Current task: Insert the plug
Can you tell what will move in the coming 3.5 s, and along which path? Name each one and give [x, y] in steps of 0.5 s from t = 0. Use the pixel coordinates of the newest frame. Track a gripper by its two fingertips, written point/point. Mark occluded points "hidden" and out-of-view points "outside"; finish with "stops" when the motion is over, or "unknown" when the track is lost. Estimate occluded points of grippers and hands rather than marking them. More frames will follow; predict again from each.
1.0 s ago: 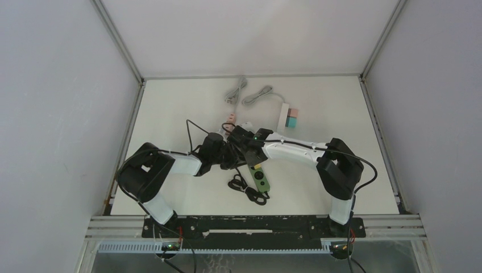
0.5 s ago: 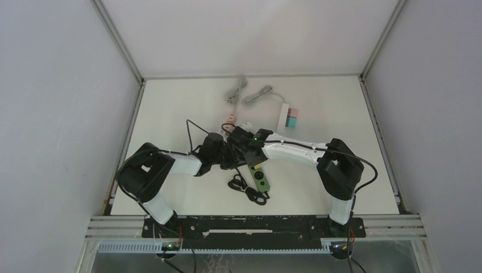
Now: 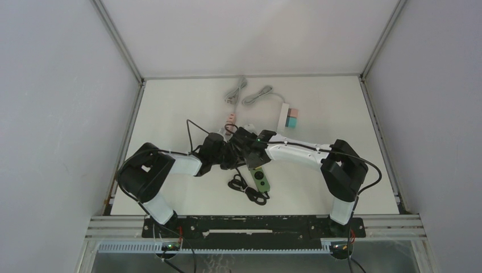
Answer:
robot's left gripper: [247, 162]/[250, 160] [247, 162]/[250, 160] [247, 162]/[250, 160] [247, 162]/[250, 160] [247, 162]/[250, 160] [240, 157]/[251, 151] [199, 145]/[216, 137] [147, 145]/[169, 137]
robot's right gripper: [254, 165]/[261, 162] [256, 165]/[261, 163] [256, 166]/[261, 164] [253, 168]/[262, 165] [255, 159]/[274, 154] [283, 146]/[306, 145] [314, 142]/[338, 146] [329, 144]/[354, 148]

